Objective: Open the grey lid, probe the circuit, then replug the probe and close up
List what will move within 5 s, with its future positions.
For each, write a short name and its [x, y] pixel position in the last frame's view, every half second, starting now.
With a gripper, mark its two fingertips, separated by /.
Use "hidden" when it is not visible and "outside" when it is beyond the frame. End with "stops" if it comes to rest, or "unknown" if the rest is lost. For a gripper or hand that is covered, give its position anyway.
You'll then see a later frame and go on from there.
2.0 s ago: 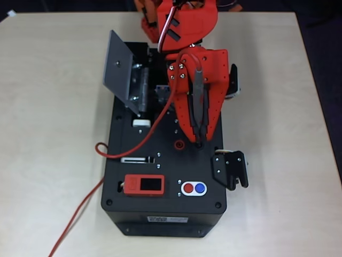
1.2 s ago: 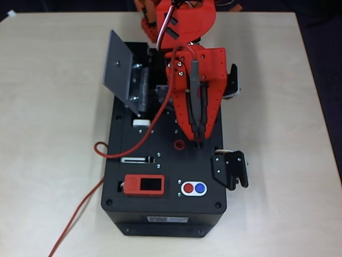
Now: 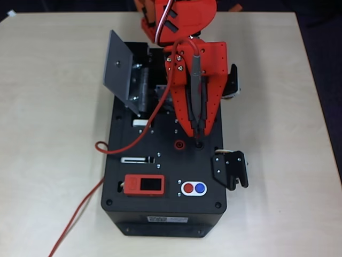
grey probe with red cable: [197, 97] [198, 100] [200, 103] [199, 109] [206, 119] [206, 115] stops
red robot gripper: [195, 137]/[203, 135] [197, 137]/[204, 136] [198, 140]/[205, 139] [197, 145]/[204, 143] [200, 154]/[208, 153] [199, 152]/[208, 150] [191, 148]/[215, 145] [194, 138]/[212, 135] [197, 124]/[205, 123] [164, 97]/[170, 97] [98, 68]/[104, 71]

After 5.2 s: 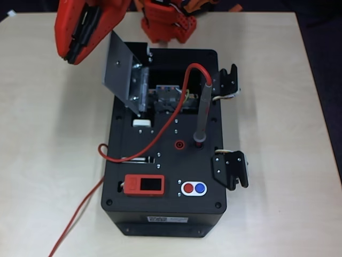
grey hinged lid: [121, 73] [122, 73] [134, 72] [156, 76] [176, 90] stops
red robot gripper: [66, 59]/[72, 63] [46, 84]/[52, 87] [67, 101]/[72, 104] [113, 112]/[118, 113] [147, 111]/[152, 111] [162, 93]/[168, 93] [164, 71]/[171, 71] [165, 49]/[174, 49] outside outside outside

